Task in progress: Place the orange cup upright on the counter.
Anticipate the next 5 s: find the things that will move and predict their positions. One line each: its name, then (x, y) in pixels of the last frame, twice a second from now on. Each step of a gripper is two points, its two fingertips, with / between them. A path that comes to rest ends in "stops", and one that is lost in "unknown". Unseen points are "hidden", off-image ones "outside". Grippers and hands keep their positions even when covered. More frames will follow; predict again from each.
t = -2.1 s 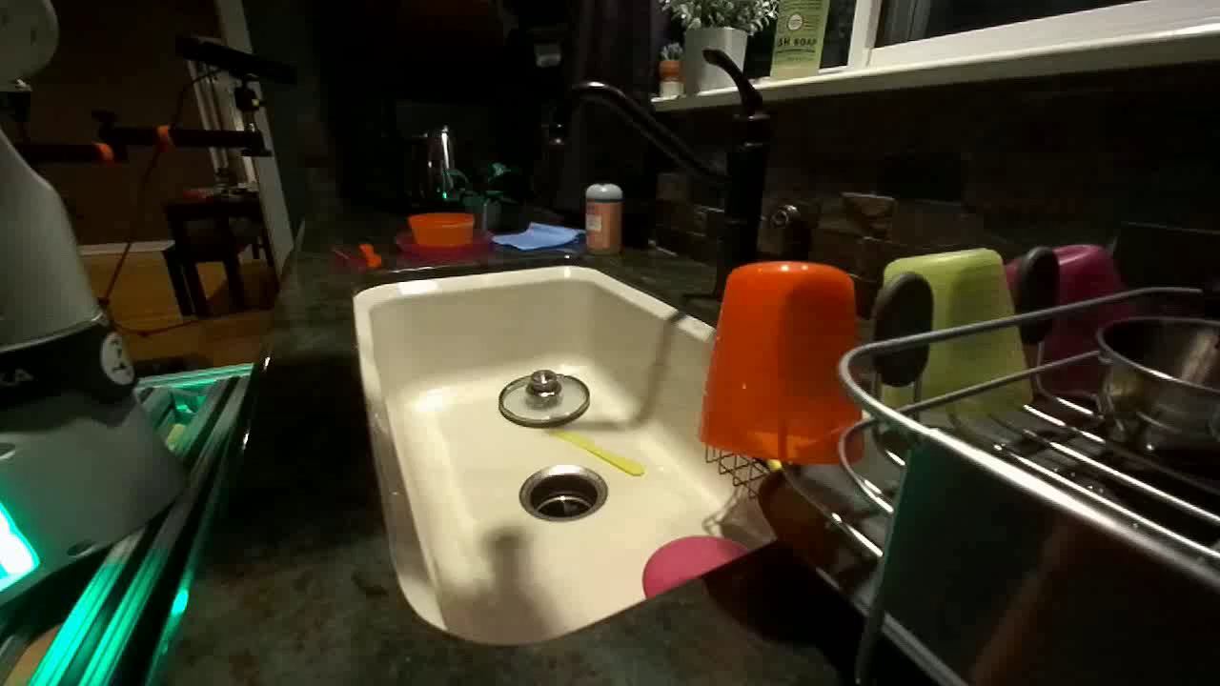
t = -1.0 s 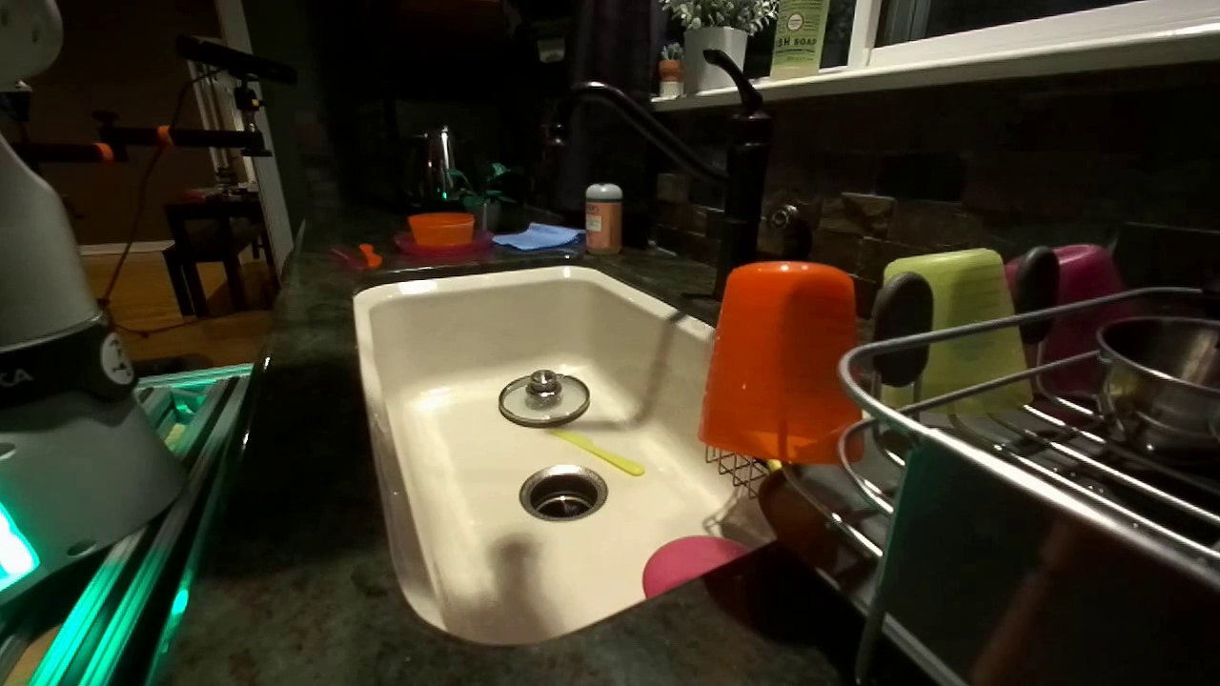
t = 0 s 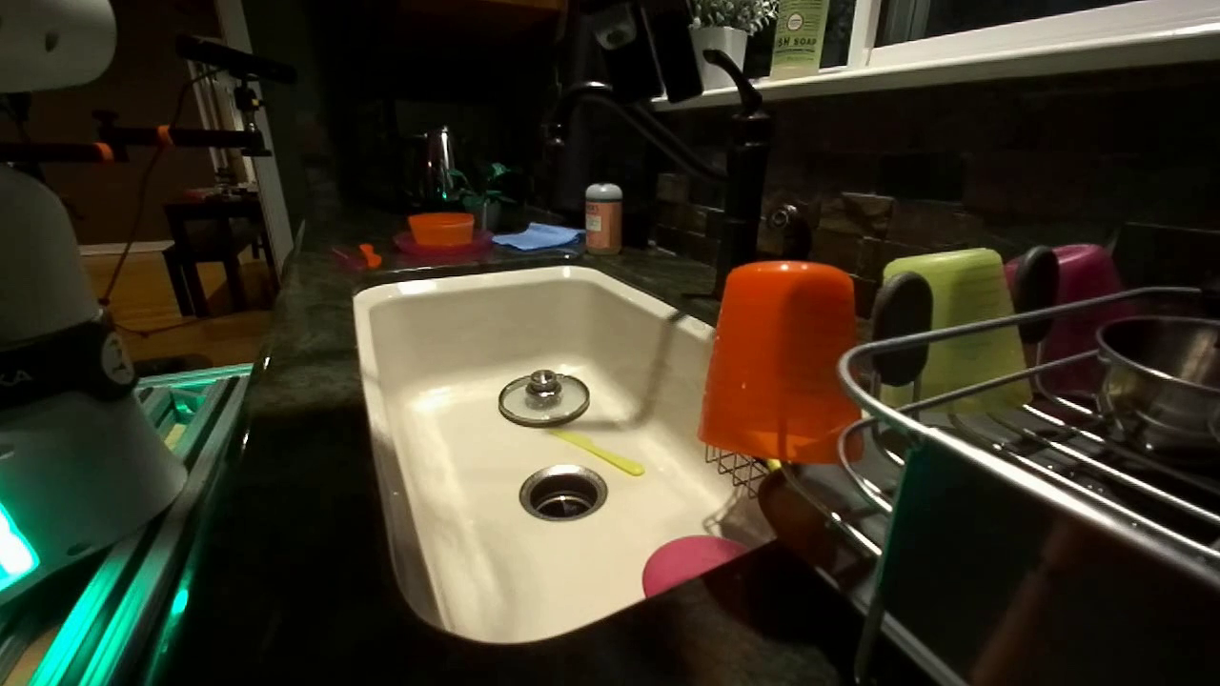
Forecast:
gripper: (647, 102)/(686, 102) (645, 113)/(691, 111) (677, 198)/(728, 185) (736, 248)/(768, 236) (761, 252)/(785, 245) (795, 303)/(801, 268) (805, 324)/(813, 285) (803, 339)/(819, 297) (812, 336)/(830, 298) (810, 357)/(836, 309) (782, 353)/(815, 315)

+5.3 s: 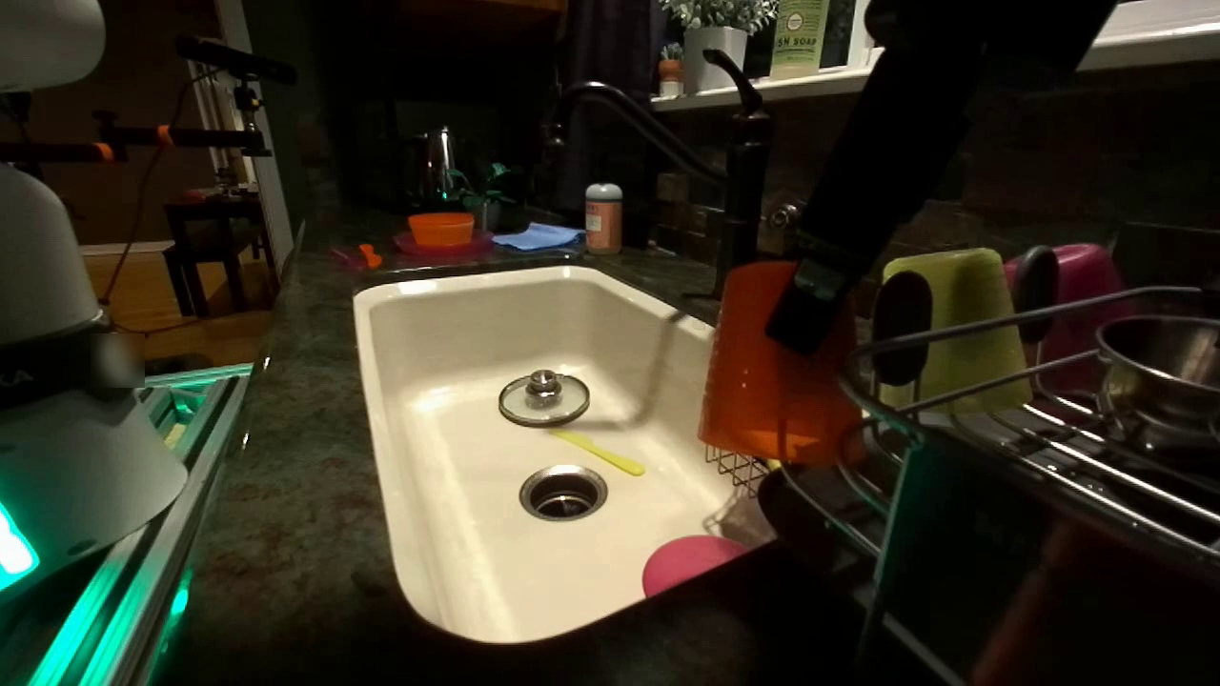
orange cup: (782, 364) (784, 360) (790, 342) (785, 296) (749, 239) (713, 183) (669, 139) (614, 138) (566, 206) (591, 340) (540, 467)
gripper: (790, 353)/(815, 324) (794, 346)/(819, 321) (800, 330)/(825, 309) (814, 267)/(838, 255) (787, 201)/(829, 203) (709, 140)/(776, 150) (628, 94)/(722, 106) (543, 86)/(678, 96) (474, 146)/(639, 160) (506, 252)/(654, 266) (435, 377)/(610, 378)

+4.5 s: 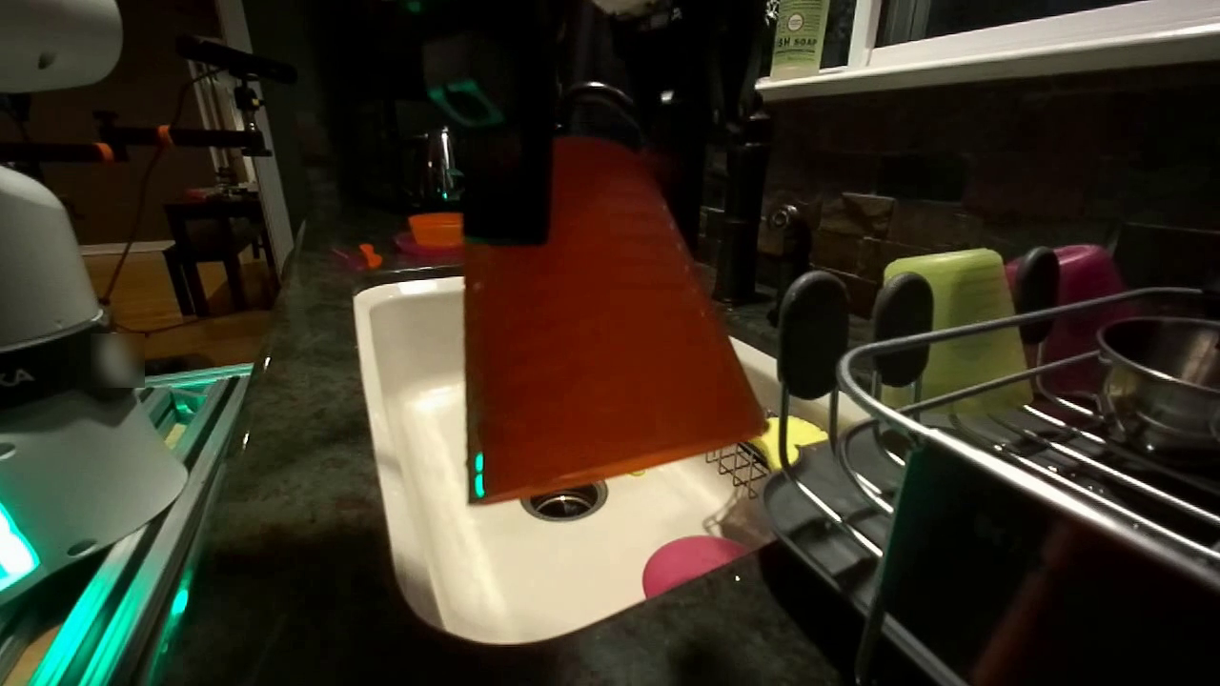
orange cup: (595, 332) (538, 462) (568, 534) (610, 571) (585, 619) (584, 619) (586, 612) (583, 610) (581, 610) (607, 605) (638, 598)
gripper: (509, 245)/(656, 259) (439, 369)/(611, 371) (466, 461)/(633, 434) (534, 521)/(686, 468) (499, 603)/(662, 533) (420, 643)/(664, 544) (423, 647)/(660, 550) (420, 653)/(660, 554) (409, 665)/(658, 561) (492, 682)/(690, 550) outside/(677, 544)

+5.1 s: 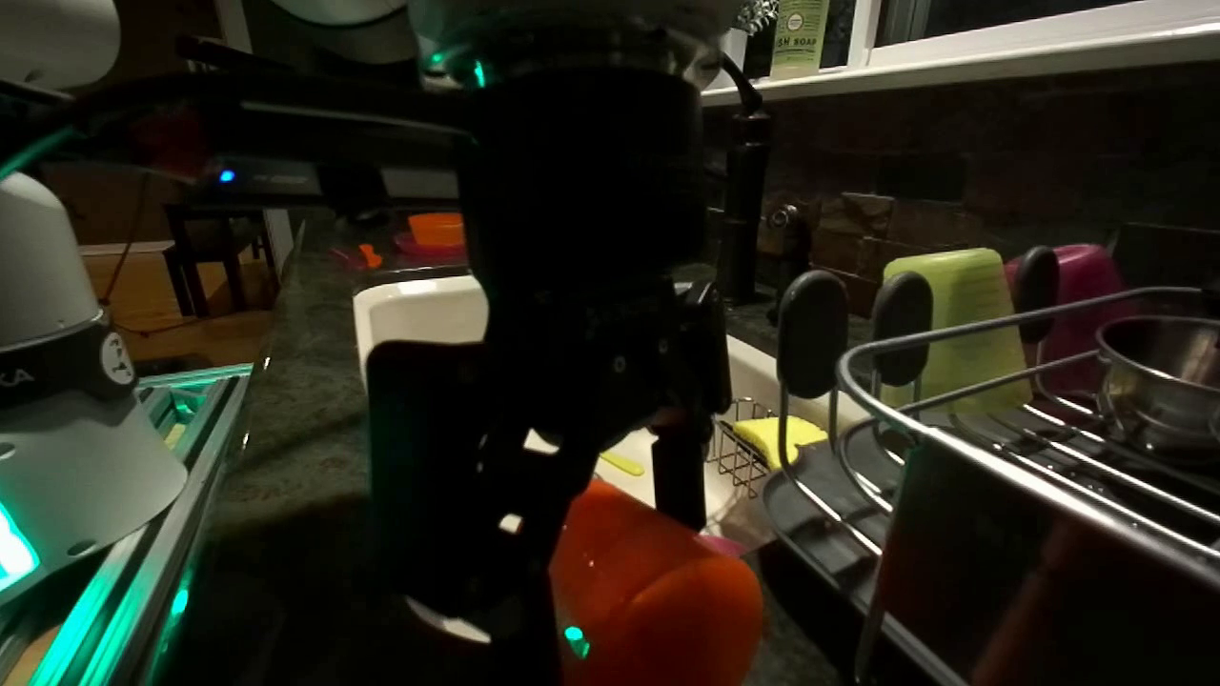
orange cup: (644, 596) (643, 593) (642, 593) (663, 580) (691, 570) (716, 564) (721, 571) (721, 570) (721, 570) (721, 567) (732, 520)
gripper: (536, 684)/(675, 535) (524, 661)/(649, 516) (515, 626)/(621, 484) (550, 563)/(599, 421) (565, 550)/(602, 409) (616, 516)/(583, 382) (643, 595)/(586, 421) (744, 606)/(678, 423) (728, 581)/(696, 411) (718, 576)/(696, 426) (735, 520)/(724, 463)

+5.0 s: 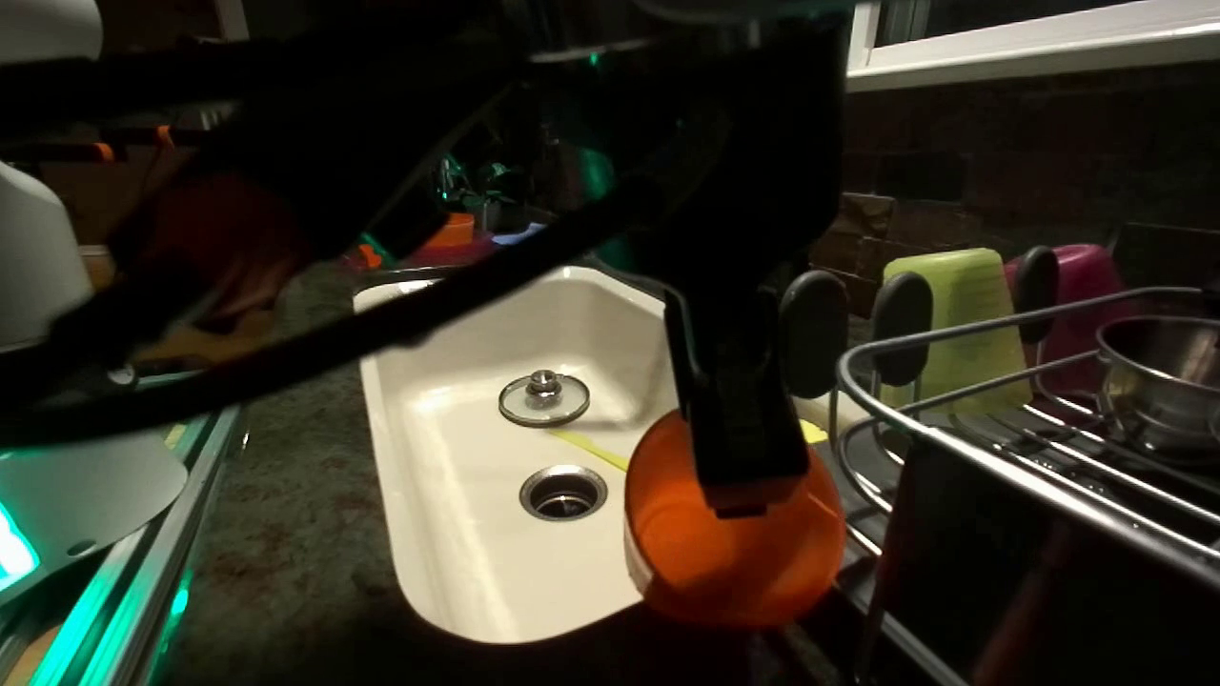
orange cup: (732, 520) (736, 522) (705, 505) (667, 509) (655, 515) (622, 558) (567, 648) (517, 650) stops
gripper: (735, 520)/(724, 463) (723, 496)/(720, 482) (691, 476)/(690, 469) (661, 483)/(660, 476) (663, 486)/(663, 479) (640, 528)/(642, 519) (580, 630)/(593, 599) outside/(611, 568) (565, 573)/(694, 420) (475, 371)/(664, 321) outside/(567, 127)

